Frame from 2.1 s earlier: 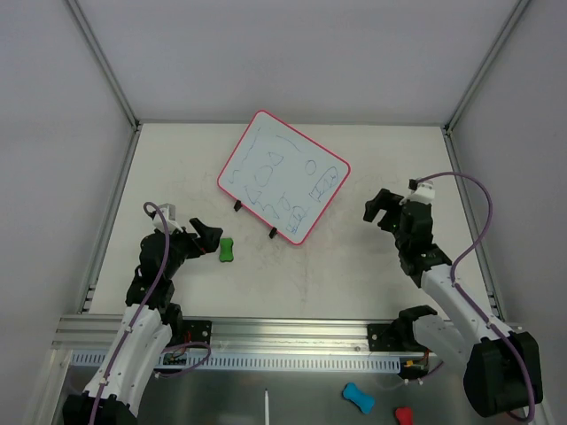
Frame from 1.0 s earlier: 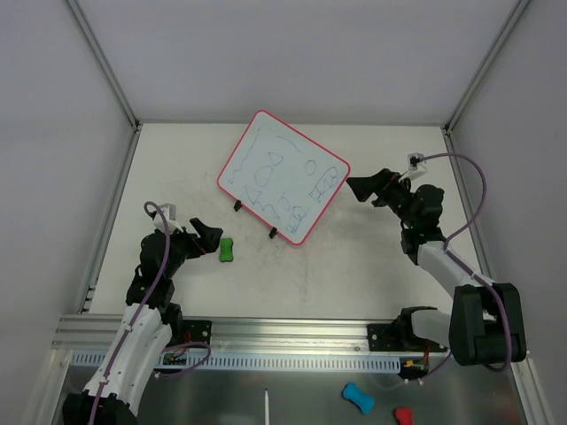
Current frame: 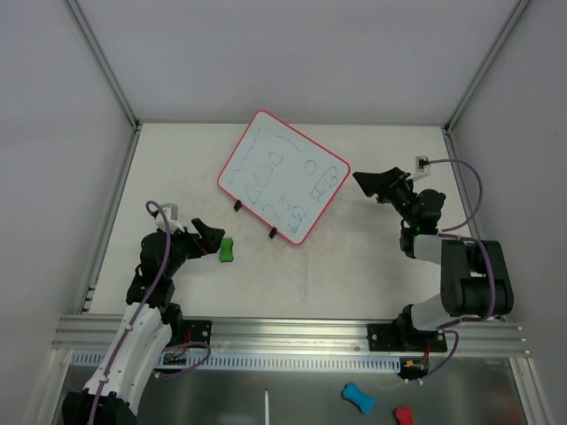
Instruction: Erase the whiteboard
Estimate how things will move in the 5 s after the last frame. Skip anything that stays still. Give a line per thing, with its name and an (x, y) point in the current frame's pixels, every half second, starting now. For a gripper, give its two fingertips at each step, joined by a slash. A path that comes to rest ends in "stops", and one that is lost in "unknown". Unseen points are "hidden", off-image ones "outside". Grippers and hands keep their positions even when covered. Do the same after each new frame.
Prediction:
left gripper: (224, 231)/(217, 251) (224, 231)/(217, 251) (225, 231)/(218, 251) (226, 231)/(219, 249) (229, 231)/(221, 247) (233, 236)/(221, 248) (237, 242)/(221, 249) (238, 245)/(218, 248) (236, 249)/(215, 251) stops
right gripper: (353, 174)/(368, 196) (350, 165)/(365, 187) (345, 161)/(359, 182) (338, 166)/(352, 185) (338, 166)/(349, 181) (338, 166)/(345, 176) (338, 166)/(341, 171) stops

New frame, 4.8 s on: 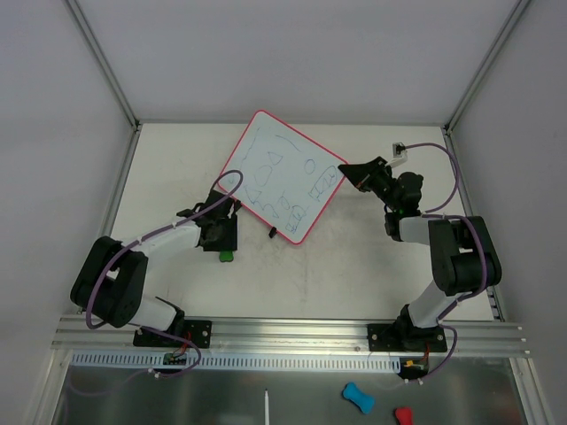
green eraser: (226, 250) (226, 250) (226, 250) (226, 248) (232, 229) (239, 218) (239, 204) (242, 196) (249, 189) (260, 191) (265, 191)
left gripper: (236, 250)/(217, 251) (235, 250)/(219, 251) (233, 249)/(220, 250) (233, 248)/(220, 249) (237, 230)/(225, 234) (243, 220)/(232, 224) (242, 206)/(232, 210) (245, 197)/(234, 202) (252, 190)/(241, 195) (263, 191)/(253, 196) (269, 191)/(258, 197)

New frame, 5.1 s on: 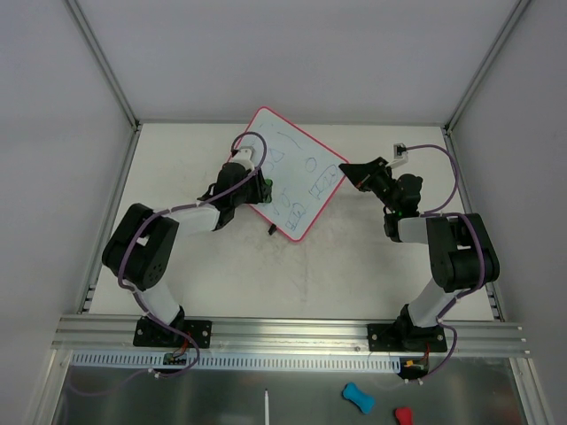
green eraser: (266, 191) (246, 182) (246, 181) (253, 192) (265, 197) (276, 205) (288, 213) (299, 221) (295, 219) (272, 197) (260, 190)
left gripper: (269, 191)/(259, 197) (250, 181)/(240, 187) (250, 180)/(240, 186) (257, 191)/(247, 197) (268, 197)/(259, 203) (281, 205)/(270, 212) (292, 213)/(281, 219) (303, 222)/(292, 227) (299, 219)/(288, 224) (275, 197)/(265, 202) (265, 189)/(254, 194)

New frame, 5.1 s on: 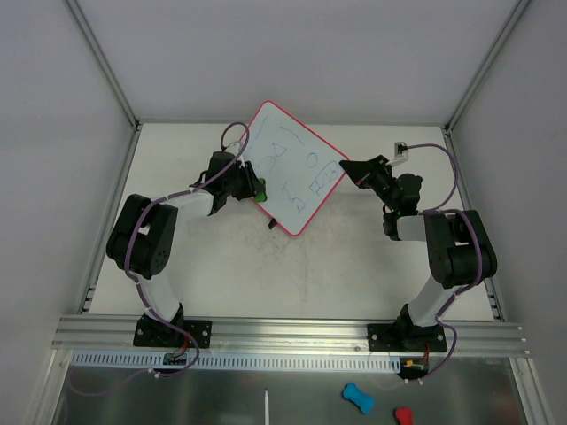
green eraser: (260, 189) (274, 193) (293, 201) (304, 208) (289, 198) (275, 195) (281, 206) (296, 214) (295, 204) (261, 176) (246, 170)
left gripper: (264, 189)/(253, 194) (278, 193)/(267, 197) (297, 203)/(286, 205) (308, 210)/(297, 212) (293, 199)/(283, 202) (279, 195)/(268, 199) (285, 206)/(274, 211) (299, 215)/(288, 218) (300, 204)/(289, 209) (265, 175)/(254, 181) (249, 168)/(239, 174)

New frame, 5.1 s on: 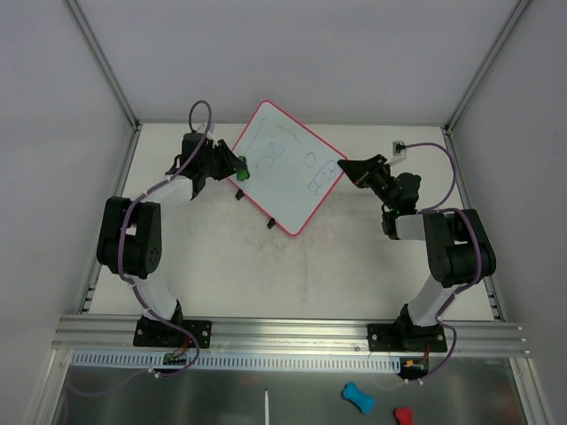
green eraser: (242, 168) (244, 163) (250, 162) (265, 159) (271, 161) (268, 163) (260, 158) (264, 146) (277, 149) (296, 156) (289, 143)
left gripper: (245, 166)/(236, 172) (248, 160)/(238, 166) (253, 159)/(244, 166) (269, 158)/(259, 164) (275, 160)/(265, 165) (272, 162)/(262, 167) (263, 156)/(254, 162) (268, 144)/(258, 150) (281, 148)/(270, 153) (301, 155)/(289, 159) (294, 142)/(282, 147)

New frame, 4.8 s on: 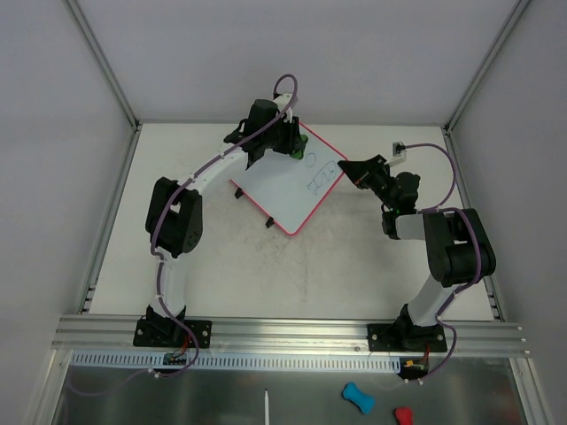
green eraser: (299, 147) (276, 137) (247, 129) (261, 120) (279, 122) (262, 123) (245, 137) (237, 153) (226, 168) (223, 178) (252, 154)
left gripper: (303, 146)/(291, 151) (280, 136)/(269, 141) (251, 127)/(241, 133) (264, 120)/(253, 124) (283, 121)/(272, 126) (266, 121)/(255, 127) (248, 136)/(238, 141) (241, 150)/(231, 157) (231, 165)/(221, 172) (228, 173)/(218, 181) (257, 154)/(246, 160)

